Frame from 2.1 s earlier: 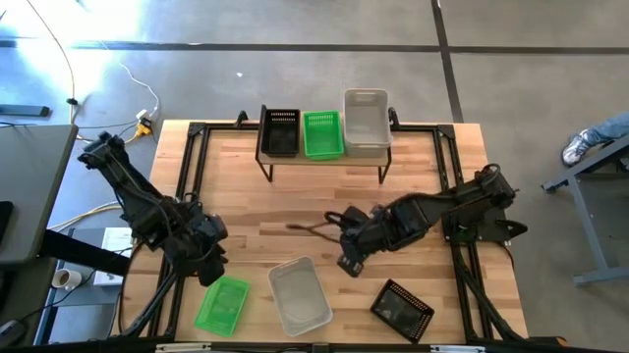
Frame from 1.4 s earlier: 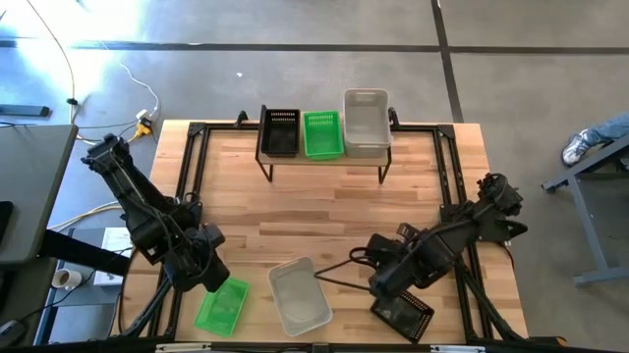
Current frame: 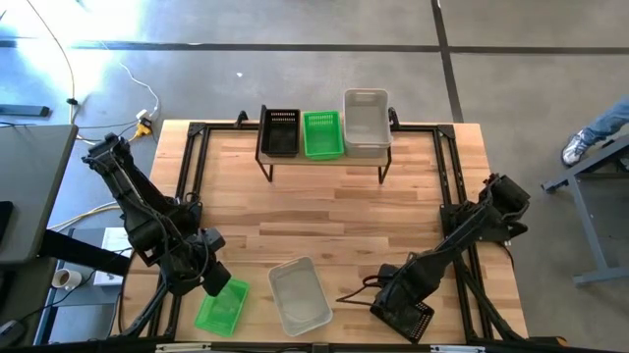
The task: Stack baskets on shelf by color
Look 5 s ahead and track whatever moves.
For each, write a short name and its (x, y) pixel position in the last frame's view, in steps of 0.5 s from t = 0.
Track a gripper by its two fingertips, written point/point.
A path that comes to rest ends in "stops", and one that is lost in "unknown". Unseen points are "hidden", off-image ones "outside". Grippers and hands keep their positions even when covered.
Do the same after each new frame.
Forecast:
black slotted basket: (402, 311) (403, 311) (394, 309) (365, 273) (325, 233) (312, 212) (299, 195) (292, 192) (284, 189) (278, 188) (276, 190)
robot's left gripper: (224, 270)/(228, 276) (225, 269)/(230, 275) (232, 261)/(235, 268) (237, 254)/(239, 263) (249, 240)/(251, 250) (266, 227)/(267, 237) (269, 218)/(269, 228) (271, 217)/(270, 227) (270, 215)/(269, 224) (275, 207)/(274, 214) (275, 214)/(275, 215)
robot's right gripper: (405, 296)/(407, 289) (407, 296)/(410, 290) (401, 292)/(401, 291) (378, 260)/(378, 260) (342, 224)/(342, 224) (328, 195)/(328, 195) (315, 188)/(315, 188) (301, 183)/(301, 183) (298, 185)/(298, 185) (294, 186)/(294, 186) (293, 188)/(293, 188)

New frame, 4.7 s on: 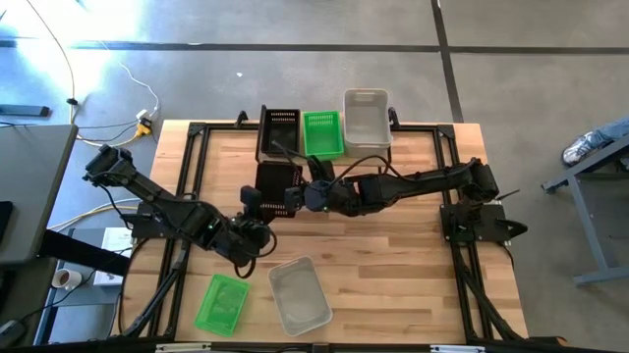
black slotted basket: (278, 189) (274, 190) (267, 179) (272, 150) (279, 131) (279, 124) (279, 123) (281, 127) stops
robot's left gripper: (275, 210)/(275, 214) (275, 215)/(275, 216) (272, 205)/(272, 205) (275, 176)/(275, 176) (282, 155)/(282, 155) (280, 145)/(280, 145) (278, 143)/(278, 143) (281, 145)/(281, 146) (281, 141)/(281, 149) (277, 126)/(278, 136) (276, 132)/(277, 141)
robot's right gripper: (293, 187)/(293, 187) (290, 191)/(294, 189) (299, 188)/(307, 182) (311, 179)/(317, 170) (321, 168)/(326, 159) (326, 155)/(332, 147) (327, 149)/(333, 142) stops

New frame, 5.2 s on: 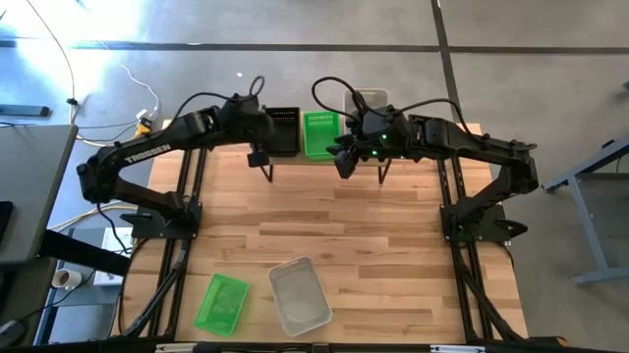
translucent white basket: (300, 295) (300, 295) (300, 295) (300, 295) (300, 295) (302, 297) (305, 300) (309, 288) (317, 258) (340, 191) (372, 126)
robot's left gripper: (273, 127)/(274, 136) (263, 154)/(265, 162) (259, 188)/(261, 197) (249, 211)/(250, 220) (247, 215)/(247, 224) (246, 216)/(247, 225) (246, 216)/(247, 225) (246, 216)/(247, 225) (249, 207)/(250, 217) (251, 185)/(254, 194) (250, 172)/(254, 181)
robot's right gripper: (327, 149)/(334, 141) (329, 173)/(335, 165) (332, 219)/(338, 212) (320, 252)/(328, 246) (317, 275)/(325, 268) (315, 284)/(323, 278) (320, 286)/(321, 285) (320, 277)/(320, 277) (329, 242)/(329, 242) (348, 181)/(348, 181) (392, 115)/(392, 115)

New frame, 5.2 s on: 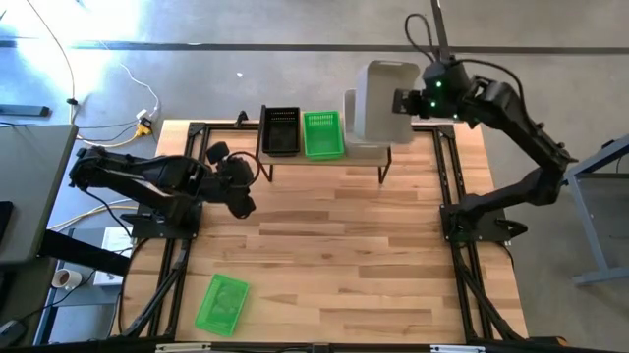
translucent white basket: (386, 102) (382, 104) (378, 105) (376, 108) (374, 110) stops
robot's right gripper: (402, 103)/(402, 103) (395, 97)/(395, 97) (390, 109)/(390, 109) (389, 114)/(389, 114) (390, 113)/(390, 113) (389, 113)/(390, 113) (386, 107)/(392, 107) (388, 90)/(394, 89) (389, 100)/(395, 100) (387, 111)/(391, 111) (388, 107)/(388, 107)

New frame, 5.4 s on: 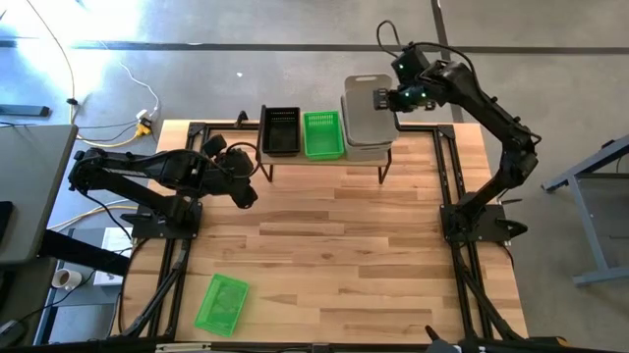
translucent white basket: (371, 111) (371, 115) (374, 111) (377, 98) (379, 101) (374, 111) (374, 110) (371, 113) (368, 119) stops
robot's left gripper: (247, 159)/(252, 168) (247, 159)/(252, 168) (247, 159)/(252, 167) (247, 159)/(252, 167) (247, 159)/(252, 167) (247, 159)/(252, 167) (247, 159)/(252, 167) (247, 159)/(252, 167) (247, 159)/(252, 167) (249, 180)/(252, 189) (236, 226)/(236, 236)
robot's right gripper: (388, 107)/(388, 107) (390, 112)/(390, 112) (389, 110)/(389, 110) (392, 99)/(392, 99) (395, 102)/(395, 102) (392, 112)/(392, 112) (392, 111)/(392, 111) (390, 110)/(390, 110) (385, 107)/(391, 107) (383, 113)/(388, 113) (366, 144)/(371, 143)

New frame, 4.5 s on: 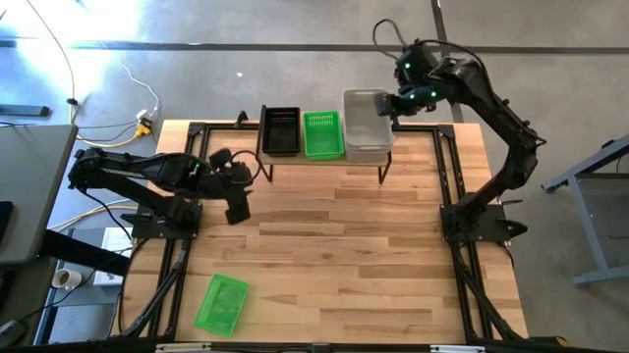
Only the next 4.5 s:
green slotted basket: (222, 305) (222, 305) (222, 305) (222, 305) (222, 305) (222, 305) (222, 305) (237, 306) (262, 279) (288, 252)
robot's left gripper: (249, 180)/(252, 189) (236, 226)/(236, 236) (215, 253)/(217, 262) (205, 262)/(210, 268) (202, 274)/(208, 280) (202, 285)/(209, 290) (207, 294)/(213, 298) (225, 293)/(225, 293) (253, 273)/(253, 273) (282, 243)/(282, 243)
robot's right gripper: (383, 113)/(388, 113) (366, 144)/(371, 143) (360, 169)/(365, 168) (360, 176)/(365, 174) (360, 178)/(365, 175) (360, 178)/(365, 175) (360, 183)/(365, 180) (358, 201)/(362, 197) (343, 228)/(344, 221) (328, 254)/(327, 246)

